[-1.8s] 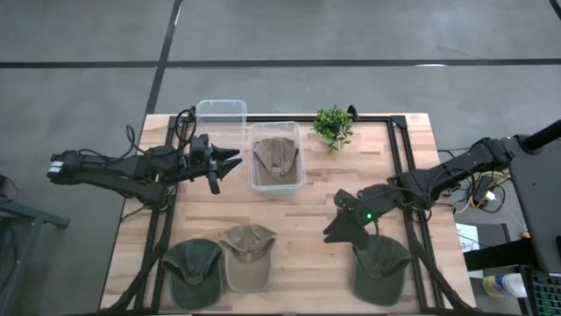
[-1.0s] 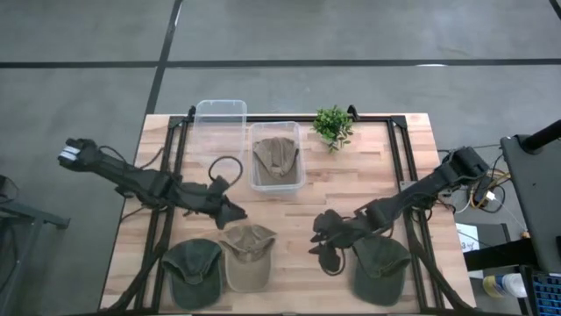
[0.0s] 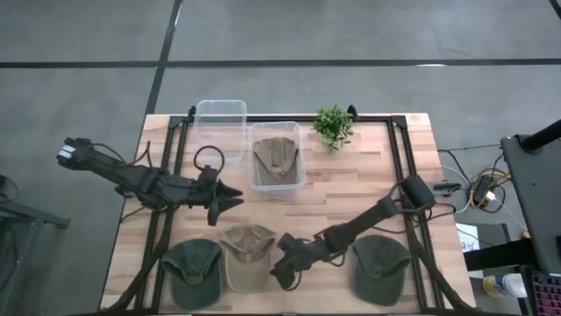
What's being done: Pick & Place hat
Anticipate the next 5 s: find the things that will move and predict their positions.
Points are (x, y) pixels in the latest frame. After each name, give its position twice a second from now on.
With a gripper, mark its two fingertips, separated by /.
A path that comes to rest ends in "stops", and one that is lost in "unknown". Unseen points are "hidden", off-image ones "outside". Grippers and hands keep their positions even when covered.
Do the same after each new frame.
tan baseball cap: (247, 257) (247, 260) (247, 263) (253, 241) (264, 191) (277, 133) (274, 146) (274, 153) stops
robot's left gripper: (241, 193)/(243, 200) (240, 193)/(241, 200) (240, 193)/(241, 200) (241, 186)/(241, 194) (238, 180)/(237, 190) stops
robot's right gripper: (270, 273)/(275, 267) (266, 267)/(269, 263) (271, 265)/(271, 265) (281, 246)/(281, 245) (291, 197)/(291, 197) (298, 147)/(298, 147) (296, 156)/(296, 156) (293, 158)/(297, 157) (291, 154)/(298, 148) stops

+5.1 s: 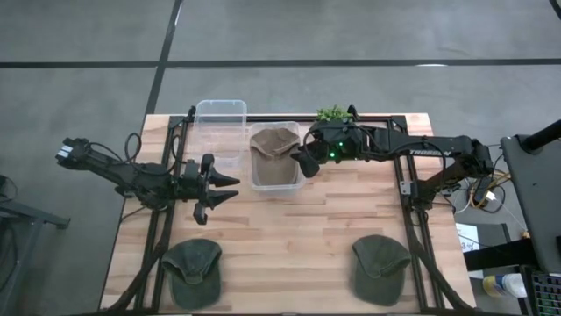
robot's right gripper: (291, 156)/(298, 150) (290, 163)/(296, 156) (290, 166)/(296, 159) (290, 166)/(296, 159) (288, 166)/(294, 158) (288, 166)/(294, 158) (288, 168)/(293, 161) stops

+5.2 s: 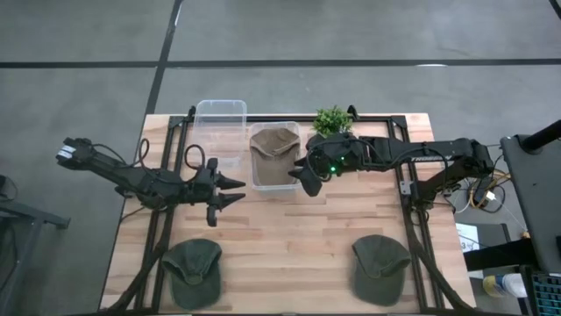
robot's left gripper: (245, 184)/(245, 193) (245, 195)/(245, 203) (245, 196)/(245, 204) (245, 196)/(245, 204) (245, 196)/(245, 204) (245, 190)/(245, 199) (246, 191)/(245, 200) (247, 197)/(246, 205) (251, 199)/(250, 208) stops
robot's right gripper: (289, 173)/(294, 165) (290, 192)/(293, 182) (303, 218)/(305, 207) (329, 236)/(335, 227) (338, 248)/(344, 239) (342, 254)/(349, 246) (353, 268)/(362, 261) (367, 281)/(377, 276) (400, 305)/(413, 301) (400, 296)/(413, 293) (395, 286)/(407, 283)

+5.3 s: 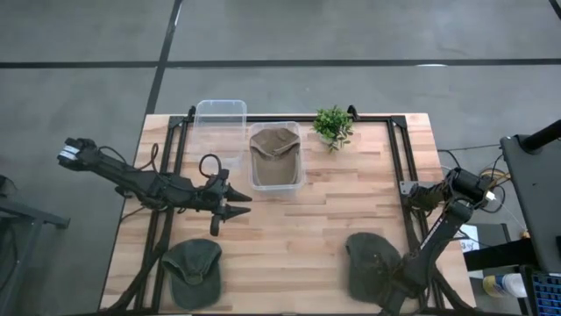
dark green baseball cap: (373, 267) (354, 259) (339, 239) (329, 200) (319, 161) (303, 147) (290, 146) (283, 140) (253, 118) (223, 101) (210, 104)
robot's left gripper: (251, 200)/(251, 209) (251, 200)/(251, 209) (252, 201)/(251, 209) (253, 195)/(252, 204) (253, 178)/(255, 187) (263, 175)/(266, 185) (263, 167)/(267, 176) (265, 166)/(266, 167) (236, 143)/(236, 143) (196, 120)/(196, 120) (198, 131)/(198, 131)
robot's right gripper: (388, 282)/(396, 280) (380, 271)/(380, 271) (364, 249)/(364, 248) (349, 217)/(349, 217) (346, 175)/(346, 174) (328, 164)/(328, 164) (319, 165)/(320, 165) (318, 166)/(318, 166) (314, 169)/(324, 160) (311, 176)/(324, 164) (312, 178)/(324, 167)

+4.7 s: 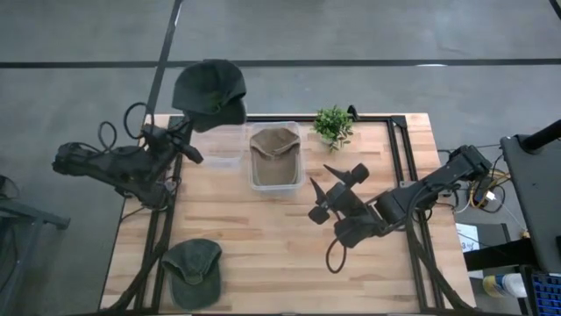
dark green baseball cap: (210, 95) (210, 107) (208, 114) (222, 118) (228, 124) (228, 135) stops
robot's left gripper: (193, 120)/(193, 120) (197, 137)/(198, 137) (192, 130)/(192, 130) (201, 128)/(202, 128) (208, 131)/(209, 131) (204, 131)/(212, 132) (195, 126)/(202, 129) stops
robot's right gripper: (312, 177)/(323, 166) (312, 178)/(324, 166) (311, 180)/(323, 168) (307, 184)/(318, 171) (306, 184)/(317, 171) (305, 184)/(316, 172) (281, 219)/(287, 205) (257, 253)/(260, 241) (237, 273)/(241, 264) (222, 279)/(228, 271) (219, 274)/(225, 266)

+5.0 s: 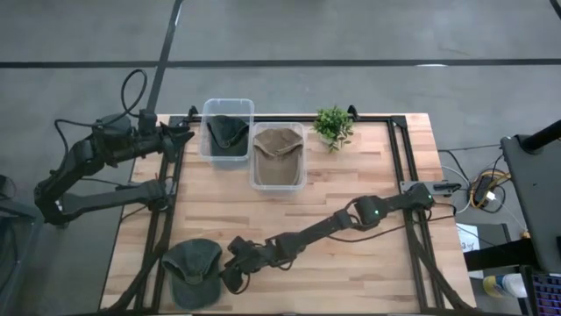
dark green baseball cap: (193, 273) (193, 273) (193, 273) (193, 273) (193, 273) (193, 273) (193, 273) (193, 274) (191, 276) (195, 273) (209, 263)
robot's left gripper: (198, 129)/(203, 134) (197, 128)/(202, 132) (202, 141)/(206, 146) (214, 166)/(217, 172) (220, 196)/(220, 204) (223, 216)/(222, 225) (217, 229)/(214, 239) (219, 242)/(215, 251) (220, 253)/(215, 262) (219, 256)/(218, 257) (246, 235)/(246, 235)
robot's right gripper: (219, 274)/(225, 266) (217, 275)/(223, 267) (225, 288)/(229, 277) (263, 274)/(265, 260) (294, 264)/(294, 249) (299, 262)/(297, 246) (315, 268)/(312, 251) (320, 262)/(318, 245) (317, 264)/(314, 246) stops

